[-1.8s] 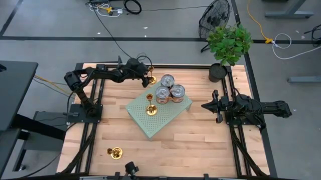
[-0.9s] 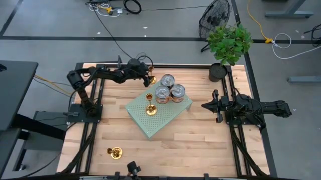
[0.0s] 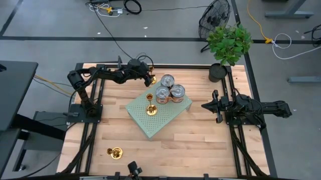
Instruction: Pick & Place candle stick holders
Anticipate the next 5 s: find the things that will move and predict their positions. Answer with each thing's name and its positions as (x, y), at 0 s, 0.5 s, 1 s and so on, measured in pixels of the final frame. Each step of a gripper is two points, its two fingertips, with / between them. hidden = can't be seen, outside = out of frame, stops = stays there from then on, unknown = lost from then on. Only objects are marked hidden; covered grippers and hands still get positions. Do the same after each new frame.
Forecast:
robot's left gripper: (152, 70)/(155, 75) (153, 71)/(155, 74) (153, 71)/(154, 74) (153, 72)/(154, 73) (153, 72)/(154, 73) (153, 72)/(154, 73) (153, 72)/(154, 73) (153, 72)/(154, 73) (153, 72)/(154, 73) (153, 71)/(154, 71) (150, 68)/(150, 68)

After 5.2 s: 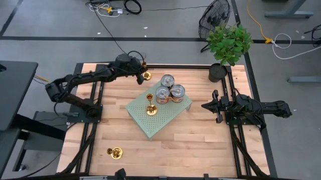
gold candlestick holder: (145, 71) (142, 73) (139, 78) (136, 81) (135, 89) (135, 98) (135, 104) (134, 108) (134, 109) (136, 108) (137, 108)
robot's left gripper: (148, 68)/(148, 69) (144, 70)/(145, 71) (140, 74)/(140, 75) (138, 78)/(139, 78) (138, 85)/(138, 85) (138, 96)/(138, 96) (137, 105)/(137, 106) (137, 107)/(136, 108) (137, 108)/(137, 109) (139, 107)/(138, 108) (140, 106)/(140, 107)

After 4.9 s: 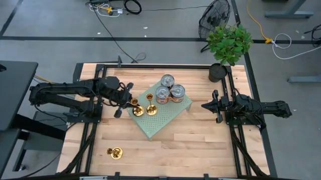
robot's left gripper: (139, 106)/(139, 107) (141, 106)/(141, 107) (141, 106)/(141, 107) (142, 106)/(141, 108) (142, 106)/(141, 108) (142, 105)/(141, 108) (143, 104)/(141, 108) (143, 103)/(141, 109) (143, 102)/(140, 111) (140, 102)/(137, 111) (136, 102)/(133, 111)

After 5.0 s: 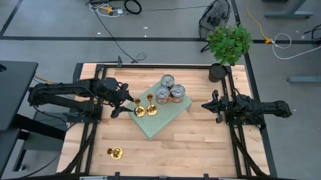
robot's left gripper: (136, 102)/(133, 111) (132, 106)/(128, 115) (127, 105)/(123, 114) (125, 105)/(121, 114) (123, 113)/(117, 122) (118, 123)/(111, 132) (110, 134)/(101, 141) (112, 136)/(103, 143) (111, 139)/(102, 146) (108, 142)/(99, 148) (109, 145)/(100, 150)

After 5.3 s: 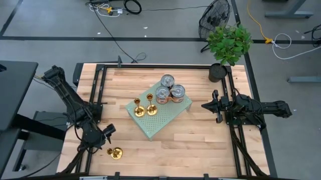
robot's left gripper: (111, 144)/(102, 149) (113, 146)/(105, 151) (116, 146)/(108, 152) (116, 147)/(108, 154) (116, 148)/(108, 155) (117, 148)/(108, 154) (117, 148)/(109, 154) (119, 150)/(111, 156) (118, 152)/(110, 158) (117, 154)/(112, 158) (117, 155)/(113, 158)

